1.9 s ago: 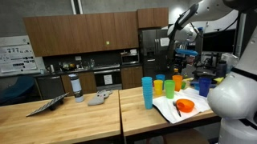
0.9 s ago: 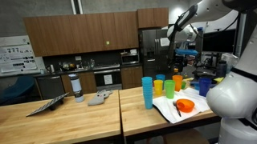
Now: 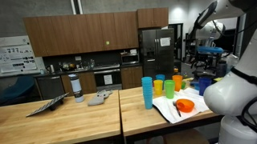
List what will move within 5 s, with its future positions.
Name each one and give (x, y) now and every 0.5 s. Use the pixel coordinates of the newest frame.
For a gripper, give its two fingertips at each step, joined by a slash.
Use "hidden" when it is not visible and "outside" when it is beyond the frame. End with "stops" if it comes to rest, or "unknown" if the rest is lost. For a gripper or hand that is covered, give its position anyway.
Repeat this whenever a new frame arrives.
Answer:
gripper: (204, 71)/(192, 69) (213, 71)/(200, 70) (216, 72)/(205, 74) (213, 71)/(202, 71) (198, 67)/(187, 66) (185, 65)/(175, 63) (180, 67)/(170, 66) (179, 69)/(170, 69) (178, 72)/(169, 72) (175, 73)/(165, 72) (174, 75)/(165, 74)

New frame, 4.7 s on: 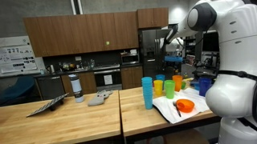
gripper: (174, 74)/(165, 73) (175, 76)/(165, 74) (174, 77)/(165, 75) (173, 76)/(164, 74) (170, 75)/(161, 72) (168, 76)/(160, 73) (169, 78)/(161, 75) (170, 78)/(161, 76) (171, 79)/(162, 77) (171, 80)/(163, 78) (167, 80)/(164, 80)

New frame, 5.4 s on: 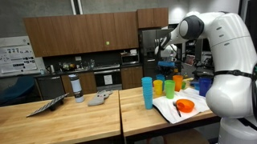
blue plastic cup: (161, 82) (162, 76) (164, 70) (165, 65) (166, 64) (170, 66) (174, 68) (174, 70) (173, 71) (170, 72) (171, 73)
gripper: (165, 79)/(165, 79) (167, 73)/(166, 73) (171, 64)/(170, 64) (171, 60)/(171, 60) (173, 59)/(172, 59) (176, 61)/(176, 61) (179, 62)/(179, 62) (180, 64)/(180, 64) (179, 66)/(178, 66) (175, 66)/(175, 66) (176, 67)/(175, 67)

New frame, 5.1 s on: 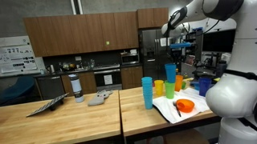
blue plastic cup: (171, 73) (171, 74) (171, 74) (171, 75) (170, 80) (170, 85) stops
gripper: (176, 68)/(176, 68) (177, 68)/(176, 68) (177, 68)/(176, 68) (177, 69)/(176, 69) (176, 69)/(175, 69) (176, 69)/(173, 69) (176, 69)/(173, 69) (177, 69)/(172, 69) (181, 70)/(171, 70) (184, 71)/(173, 71) (188, 69)/(177, 70)

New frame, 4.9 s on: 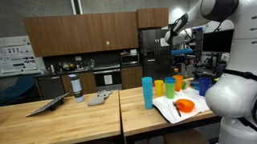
gripper: (186, 71)/(175, 71) (192, 64)/(182, 66) (191, 62)/(181, 64) (192, 64)/(182, 66) (193, 67)/(183, 68) (191, 70)/(181, 72) (188, 73)/(178, 74) (185, 75)/(176, 76) (183, 75)/(174, 76) (185, 74)/(176, 76) (193, 72)/(183, 74)

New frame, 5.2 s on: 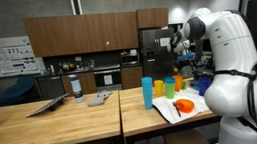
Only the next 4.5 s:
orange plastic cup: (177, 83) (177, 83) (177, 83) (177, 83) (177, 83) (177, 82) (178, 79) (178, 70) (178, 63) (179, 59)
gripper: (193, 71)/(183, 74) (191, 74)/(181, 75) (190, 75)/(180, 76) (189, 76)/(179, 77) (187, 78)/(178, 79) (184, 79)/(181, 80) (183, 74)/(183, 74) (183, 66)/(183, 66) (184, 58)/(183, 58) (185, 54)/(185, 54)

